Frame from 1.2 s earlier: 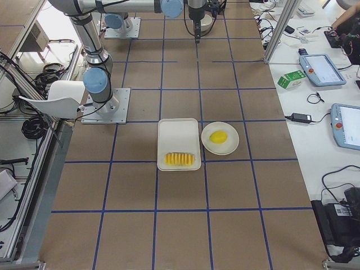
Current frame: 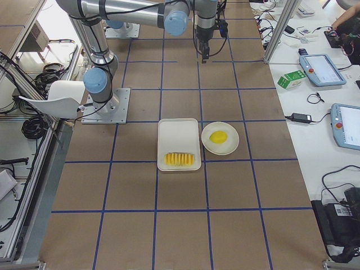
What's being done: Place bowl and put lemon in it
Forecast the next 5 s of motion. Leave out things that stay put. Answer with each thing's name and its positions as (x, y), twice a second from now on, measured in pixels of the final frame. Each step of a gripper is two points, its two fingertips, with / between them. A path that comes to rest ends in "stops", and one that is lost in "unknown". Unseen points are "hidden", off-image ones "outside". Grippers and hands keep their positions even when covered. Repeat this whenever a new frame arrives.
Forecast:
white bowl: (202, 22) (202, 22) (202, 22) (202, 22) (204, 22) (206, 23) (207, 32) (207, 41) (207, 48) (203, 51) (201, 54)
yellow lemon: (218, 137) (218, 137) (218, 137) (218, 137) (219, 136) (219, 133) (211, 104) (204, 76) (199, 55) (202, 49) (203, 44)
right gripper: (204, 63)/(204, 57) (209, 88)/(209, 82) (215, 114)/(214, 107) (220, 139)/(219, 132) (220, 139)/(220, 132) (220, 136)/(219, 130) (211, 109)/(211, 102) (203, 81)/(203, 74) (198, 60)/(198, 54) (200, 53)/(200, 47) (201, 48)/(202, 43)
left gripper: outside outside outside (204, 16)/(204, 12) (204, 17)/(204, 14) (205, 19)/(205, 16) (205, 28)/(205, 25) (206, 36)/(206, 34) (206, 41)/(206, 38) (203, 36)/(203, 33) (201, 33)/(201, 29)

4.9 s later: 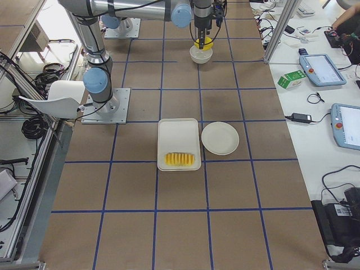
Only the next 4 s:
yellow lemon: (204, 43) (203, 47) (202, 51) (202, 53) stops
right gripper: (201, 48)/(202, 42) (201, 51)/(201, 45) (201, 53)/(201, 49) (201, 54)/(201, 50) (202, 54)/(202, 48) (197, 46)/(196, 41) (192, 44)/(192, 39) stops

